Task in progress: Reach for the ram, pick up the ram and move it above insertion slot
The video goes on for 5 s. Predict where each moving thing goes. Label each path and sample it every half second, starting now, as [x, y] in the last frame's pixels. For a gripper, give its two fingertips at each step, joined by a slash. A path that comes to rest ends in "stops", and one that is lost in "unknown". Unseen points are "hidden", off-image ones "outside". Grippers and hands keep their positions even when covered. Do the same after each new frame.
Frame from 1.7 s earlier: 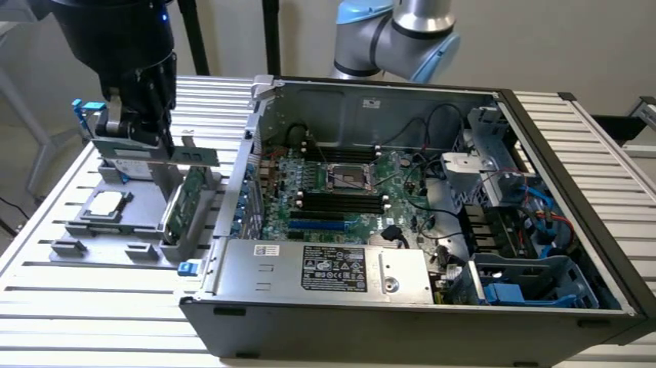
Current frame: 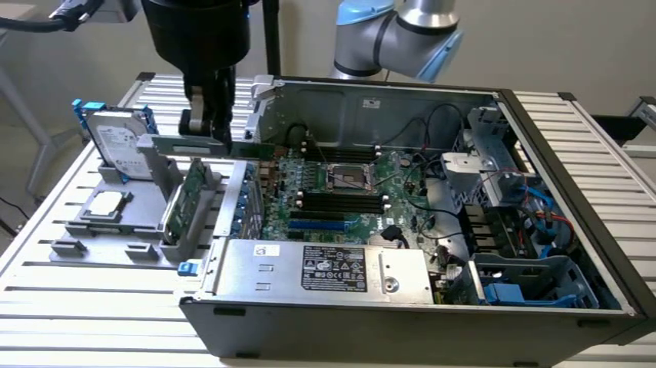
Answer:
green RAM stick: [212, 148] [232, 148] [251, 147] [271, 147] [290, 146] [308, 147] [324, 148] [336, 147] [342, 143] stops
gripper: [227, 150]/[227, 153] [246, 150]/[246, 152] [265, 149]/[265, 151] [284, 148]/[284, 151] [302, 148]/[302, 151] [319, 149]/[319, 151] [335, 150]/[335, 153] [350, 150]/[350, 153] [355, 145]/[356, 147] stops

